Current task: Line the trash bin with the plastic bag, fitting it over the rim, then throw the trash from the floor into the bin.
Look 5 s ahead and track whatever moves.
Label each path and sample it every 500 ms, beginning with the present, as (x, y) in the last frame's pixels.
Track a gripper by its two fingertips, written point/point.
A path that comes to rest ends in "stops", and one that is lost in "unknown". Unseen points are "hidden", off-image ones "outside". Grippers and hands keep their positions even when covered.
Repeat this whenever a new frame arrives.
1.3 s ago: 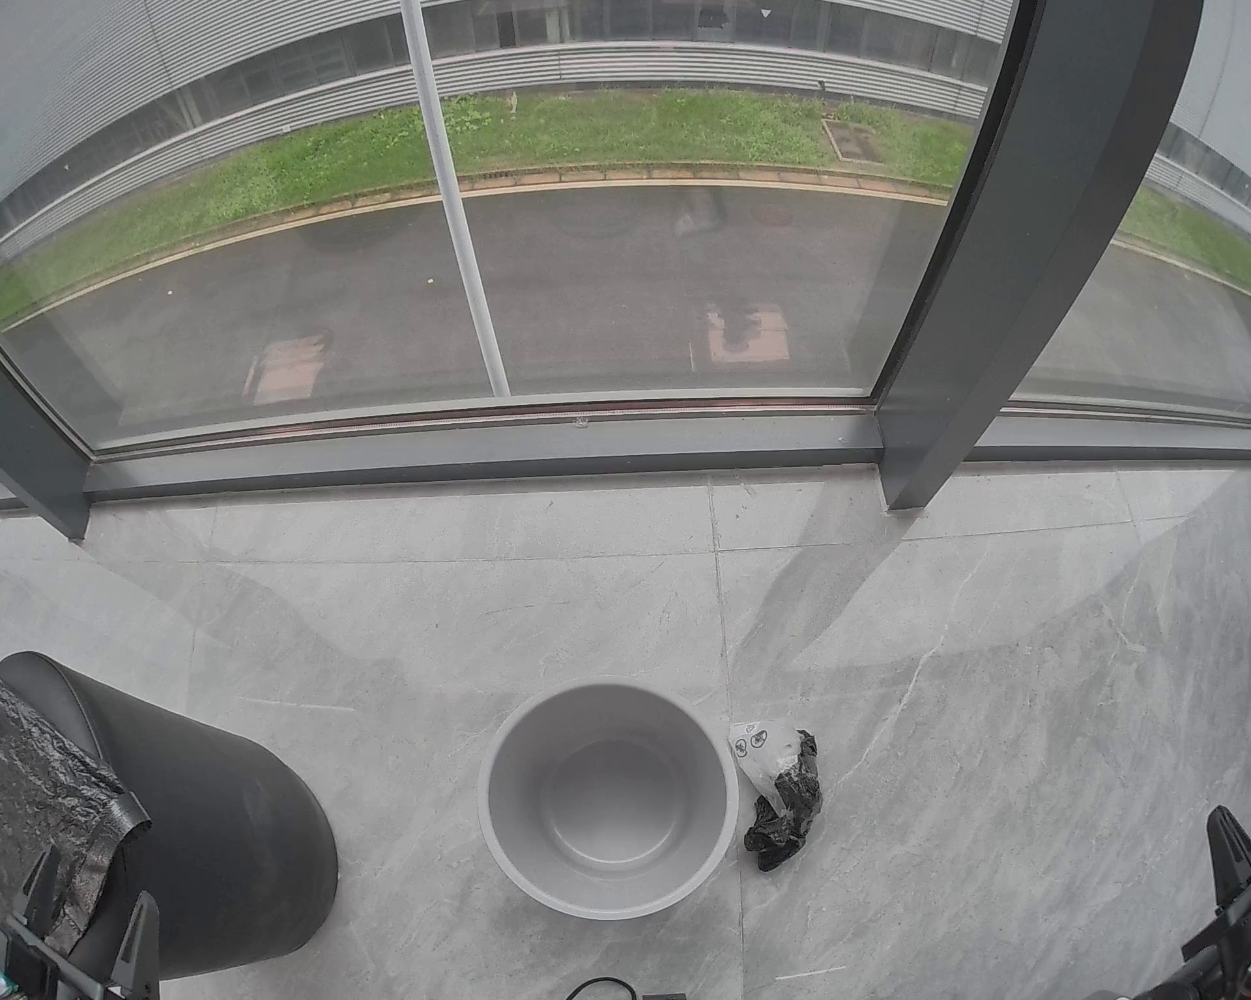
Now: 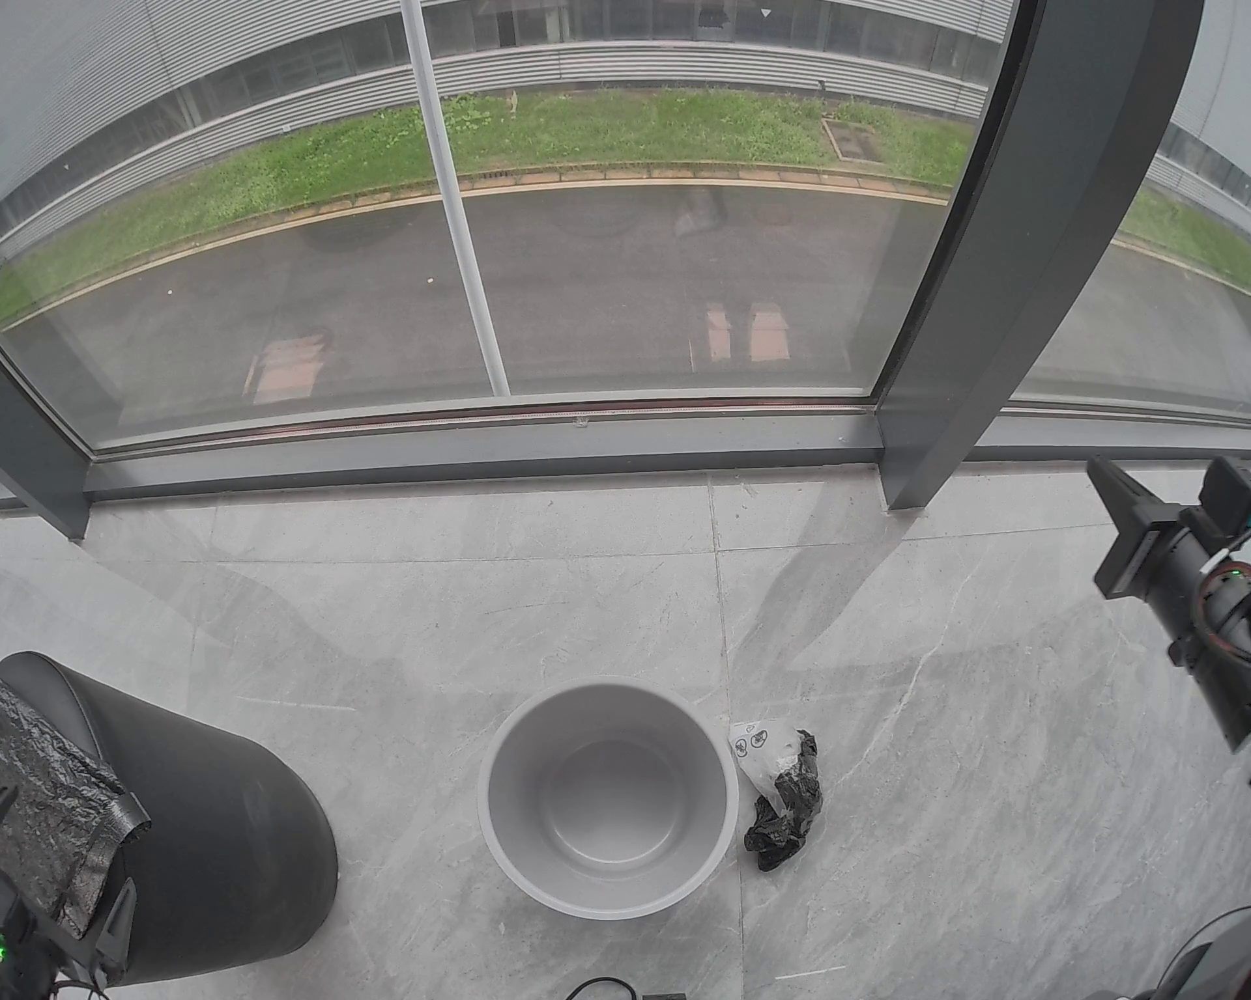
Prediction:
black plastic bag: (51, 816) (51, 816) (51, 816) (51, 816) (51, 816) (51, 816) (51, 816) (50, 818) (49, 820) (46, 823) (79, 782)
robot's left gripper: (23, 791)/(131, 882) (22, 763)/(120, 858) (46, 734)/(137, 827) (54, 738)/(141, 831) (61, 757)/(149, 854) (69, 767)/(156, 863) (50, 735)/(135, 824) (50, 703)/(134, 785) (98, 740)/(104, 745) (101, 733)/(105, 736) (179, 657)/(182, 656)
robot's right gripper: (1088, 462)/(1092, 463) (1000, 536)/(1004, 536) (995, 542)/(999, 542) (995, 543)/(999, 543) (993, 546)/(997, 545) (988, 553)/(992, 553) (989, 554)/(993, 553) (988, 554)/(992, 554) (983, 564)/(988, 564) (966, 581)/(971, 581) (956, 594)/(960, 593)

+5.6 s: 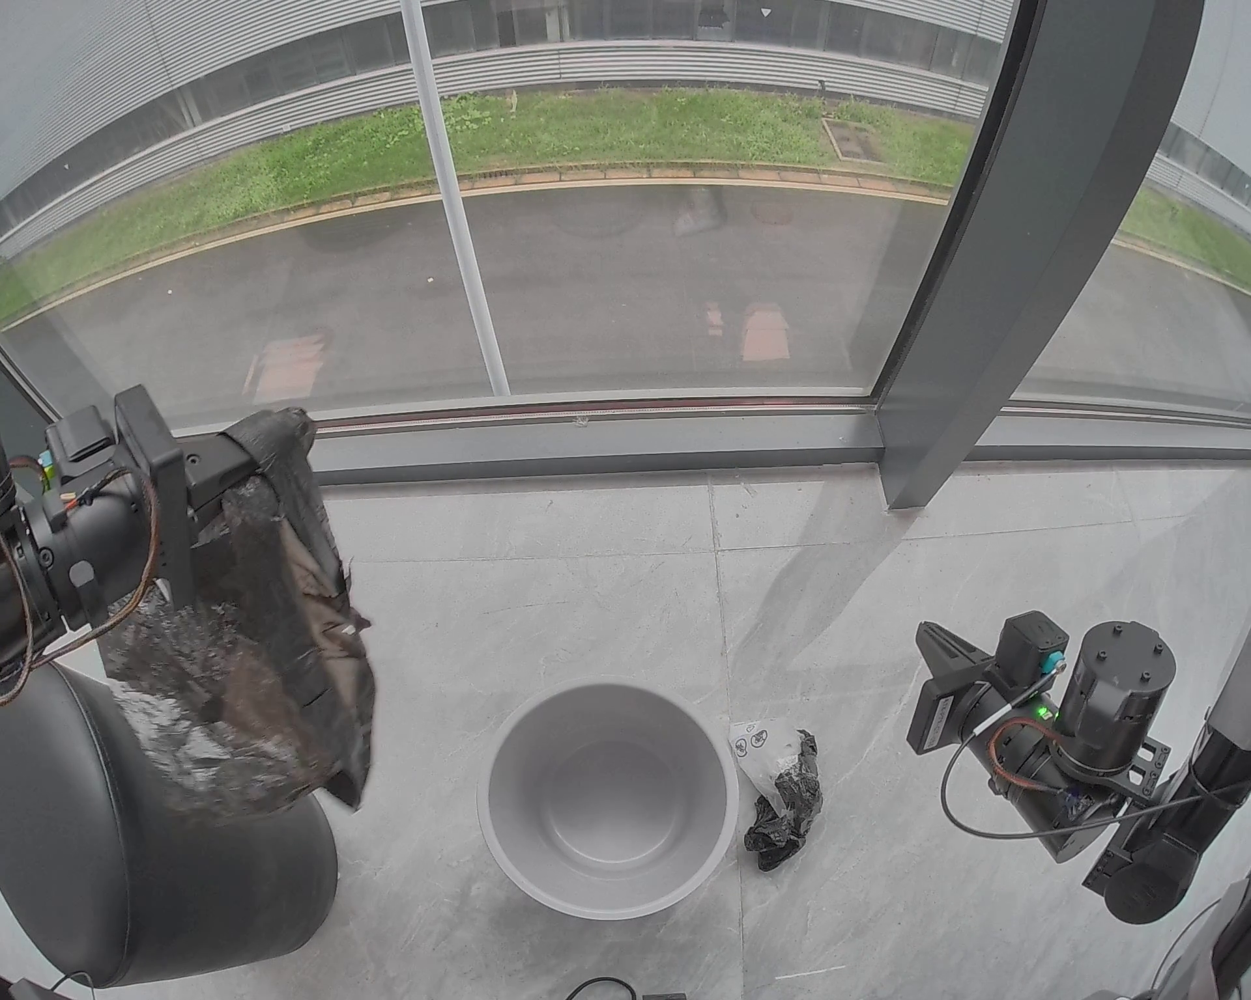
black plastic bag: (246, 629) (434, 527) (395, 504) (421, 501) (417, 491) (414, 485) (417, 487) (428, 491) (446, 531) (467, 595) (486, 665)
robot's left gripper: (301, 445)/(302, 439) (380, 382)/(381, 375) (415, 356)/(416, 349) (408, 327)/(409, 320) (407, 322)/(408, 314) (406, 320)/(407, 312) (406, 323)/(406, 315) (406, 325)/(407, 317) (409, 350)/(409, 342) (394, 393)/(395, 387) (389, 494)/(391, 489)
robot's right gripper: (920, 631)/(924, 630) (835, 592)/(840, 590) (667, 616)/(715, 588) (534, 687)/(657, 606) (506, 667)/(622, 595) (534, 664)/(643, 599) (546, 658)/(656, 596) (600, 633)/(607, 629) (596, 669)/(601, 666) (582, 780)/(587, 777) (587, 795)/(591, 791)

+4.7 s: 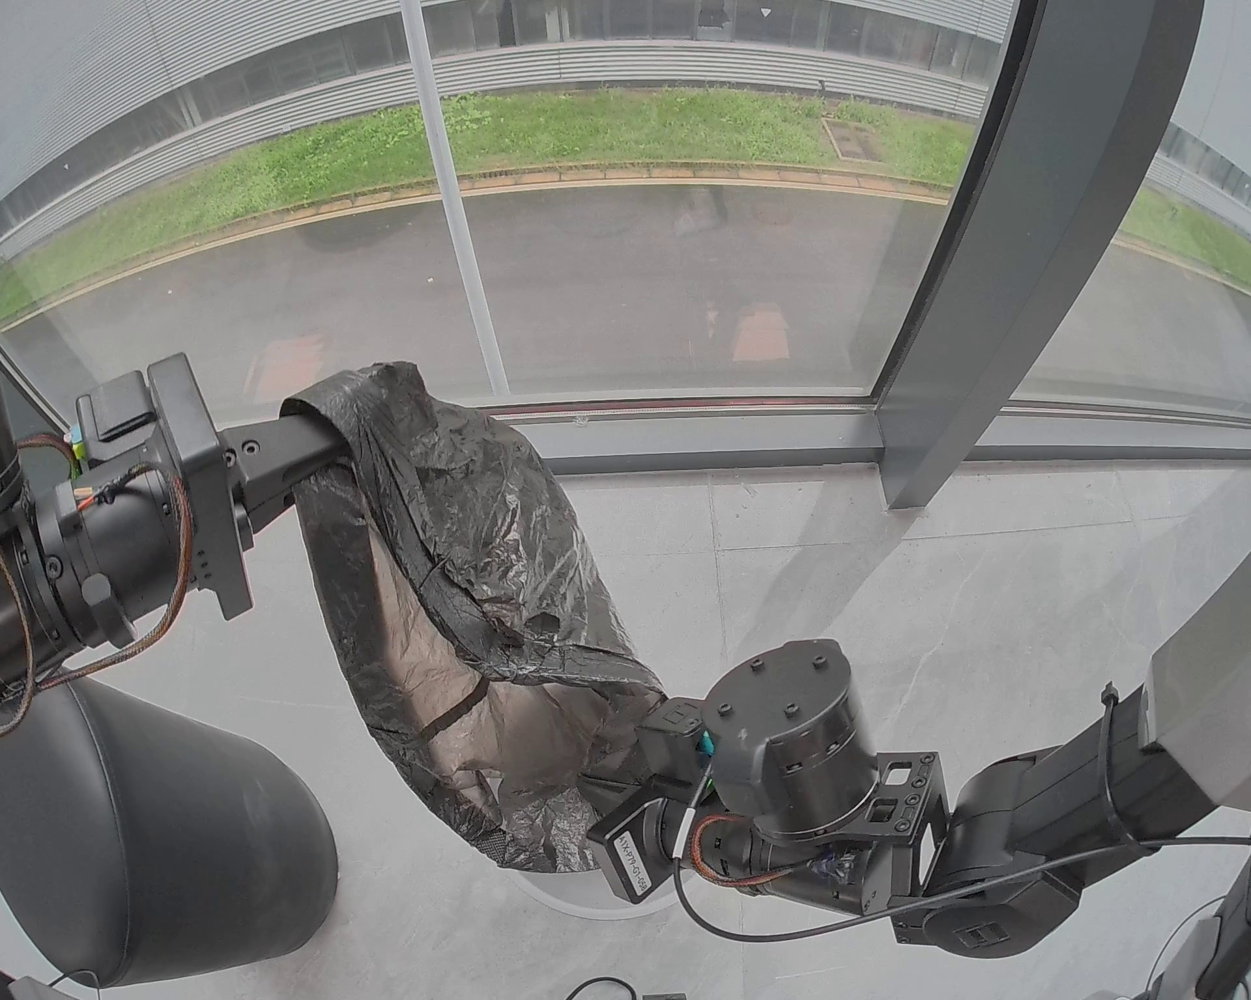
black plastic bag: (475, 621) (493, 694) (512, 750) (533, 784) (559, 824) (569, 850) (559, 863) (535, 858) (525, 840) (548, 832) (571, 824)
robot's left gripper: (386, 438)/(387, 432) (395, 534)/(396, 529) (405, 617)/(406, 613) (432, 699)/(434, 695) (448, 769)/(450, 766) (435, 786)/(437, 784) (430, 794)/(432, 791) (398, 782)/(400, 779) (406, 761)/(408, 758) (456, 756)/(458, 754) (492, 761)/(494, 758)
robot's right gripper: (582, 781)/(586, 778) (597, 817)/(602, 813) (607, 867)/(612, 863) (622, 908)/(626, 904) (631, 992)/(635, 988) outside outside outside (560, 949)/(564, 945) (591, 925)/(595, 922) (630, 869)/(634, 866)

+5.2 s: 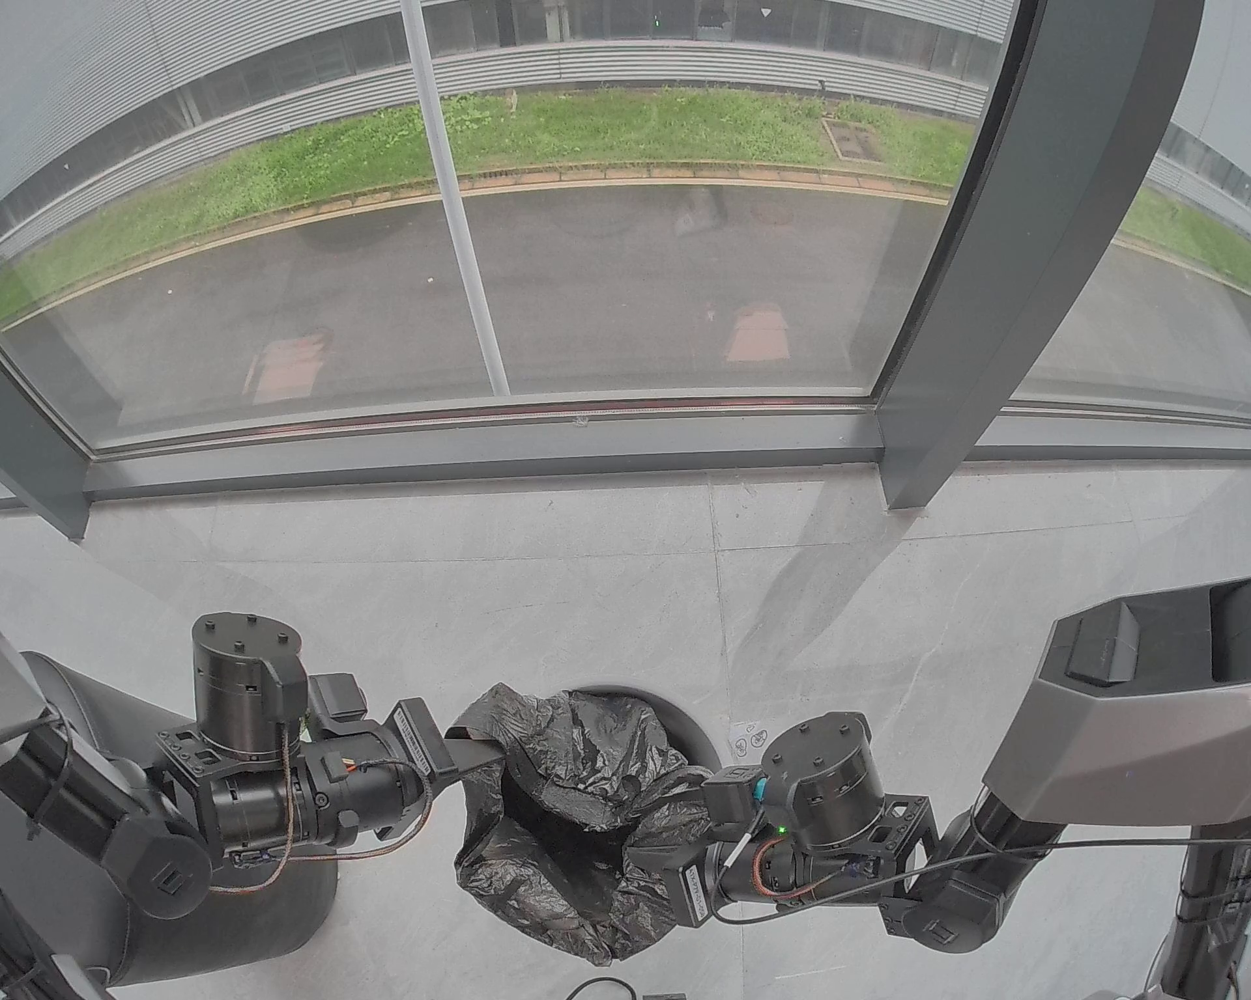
black plastic bag: (581, 820) (596, 815) (612, 811) (622, 816) (629, 828) (614, 832) stops
robot's left gripper: (505, 757)/(508, 754) (532, 737)/(535, 735) (539, 762)/(541, 760) (530, 787)/(532, 785) (514, 837)/(517, 835) (485, 838)/(488, 836) (485, 822)/(488, 820) (465, 828)/(467, 827) (469, 834)/(471, 833) stops
robot's right gripper: (633, 850)/(636, 848) (633, 787)/(636, 785) (679, 818)/(683, 816) (710, 837)/(713, 835) (718, 850)/(722, 847) (721, 854)/(724, 851) (733, 846)/(736, 844) (742, 830)/(745, 828) (733, 800)/(736, 798) (738, 797)/(741, 795) (725, 807)/(776, 772)

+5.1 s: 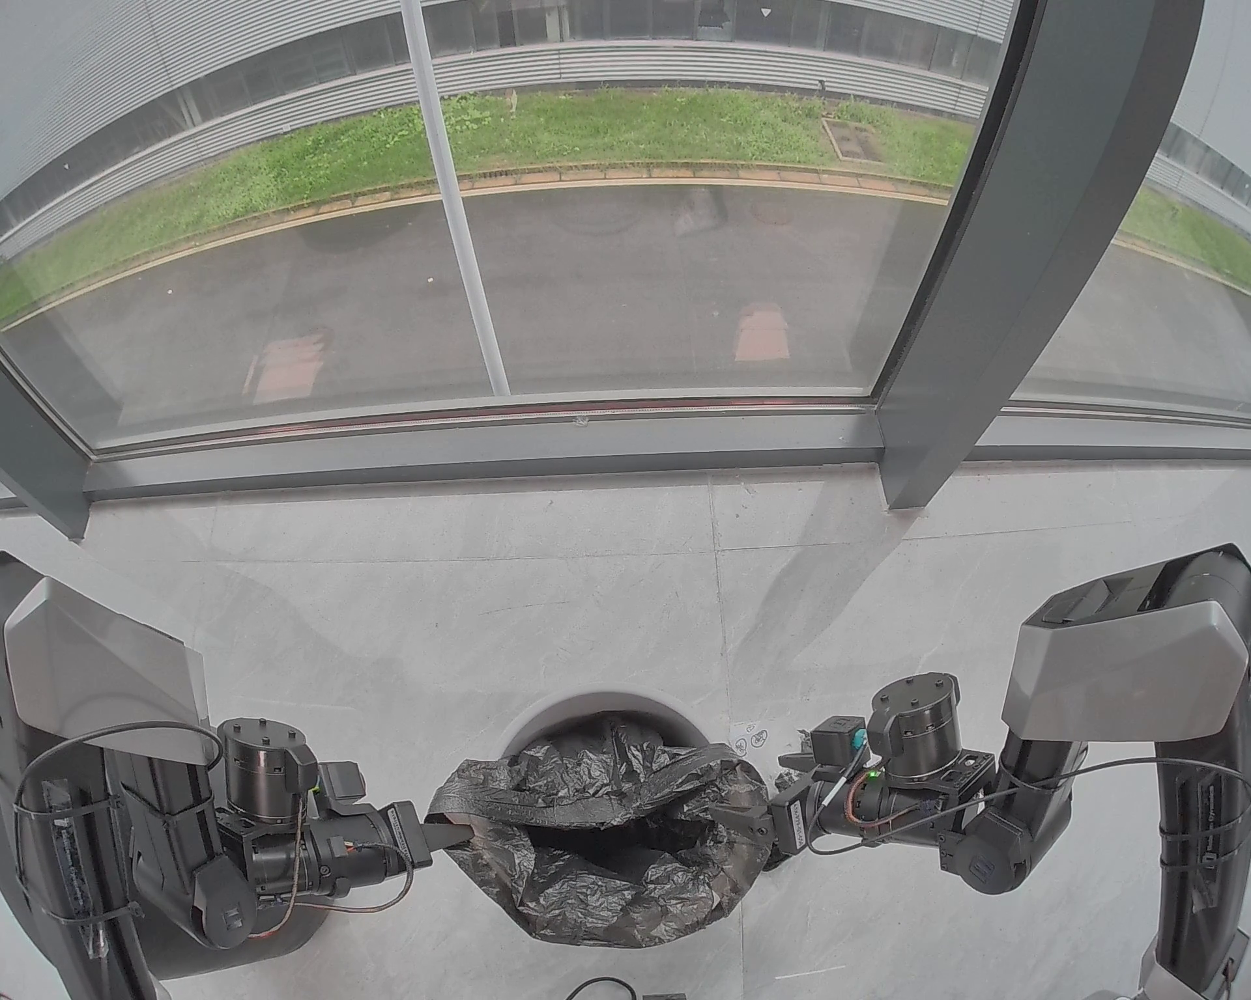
black plastic bag: (606, 832) (605, 833) (605, 833) (604, 834) (600, 833) (592, 822) stops
robot's right gripper: (715, 806)/(782, 761) (705, 776)/(780, 725) (599, 769)/(679, 703) (555, 779)/(627, 708) (580, 782)/(642, 708) (586, 807)/(645, 729) (574, 817)/(632, 739) (579, 843)/(636, 762) (581, 806)/(644, 732) (570, 778)/(641, 705) (587, 732)/(666, 664)

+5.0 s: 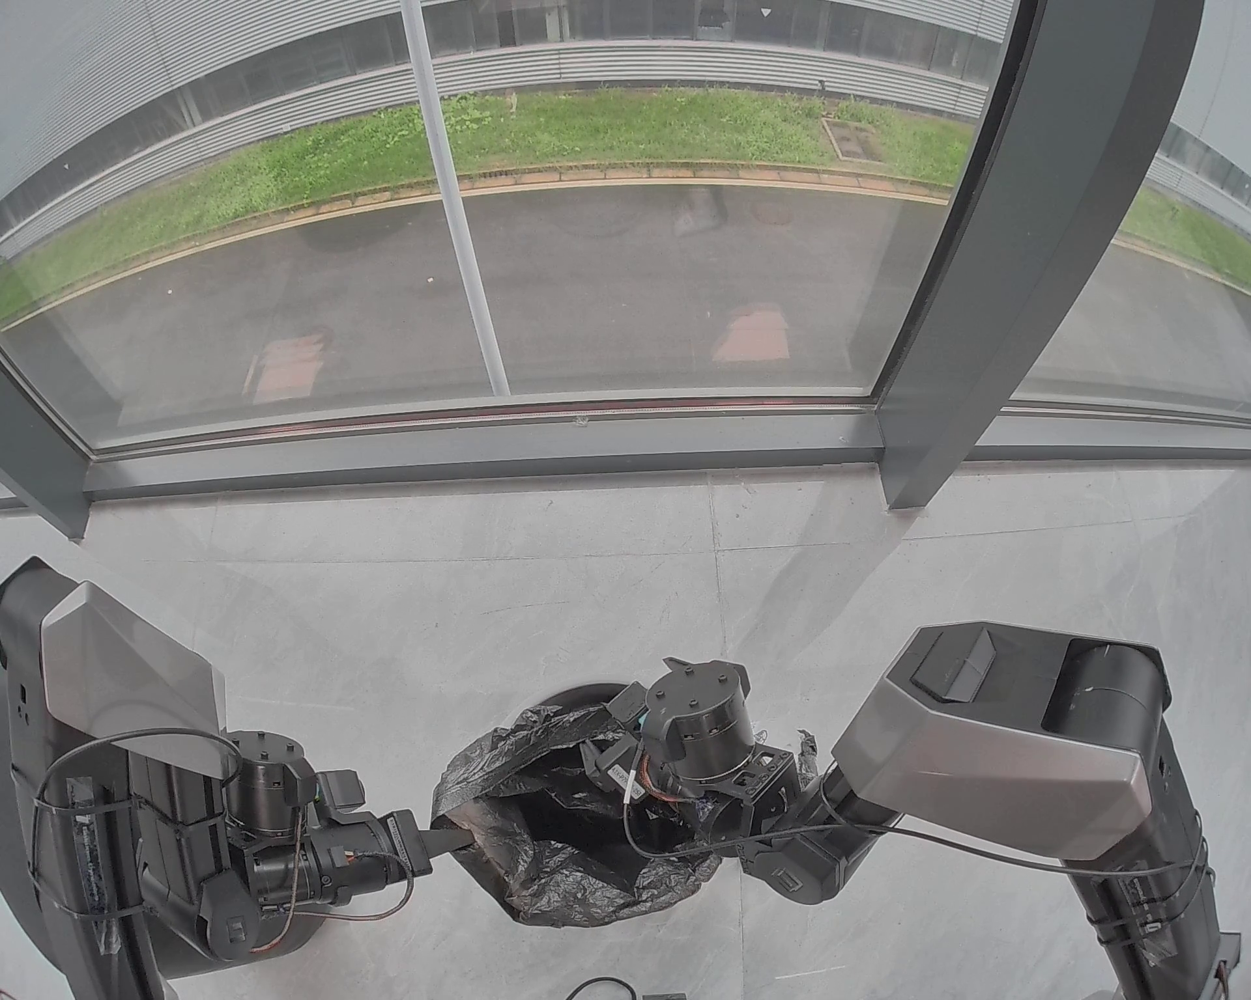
black plastic bag: (586, 814) (592, 800) (596, 783) stops
robot's left gripper: (469, 843)/(471, 842) (472, 823)/(475, 822) (476, 801)/(478, 800) (476, 789)/(478, 788) (469, 805)/(471, 804) (444, 804)/(446, 804) (441, 801)/(444, 801) (437, 797)/(440, 796) (421, 735)/(424, 735) (416, 744)/(496, 759) (414, 714)/(507, 760)
robot's right gripper: (587, 732)/(666, 664) (598, 701)/(682, 637) (592, 658)/(680, 602) (580, 643)/(669, 590) (588, 646)/(675, 594) stops

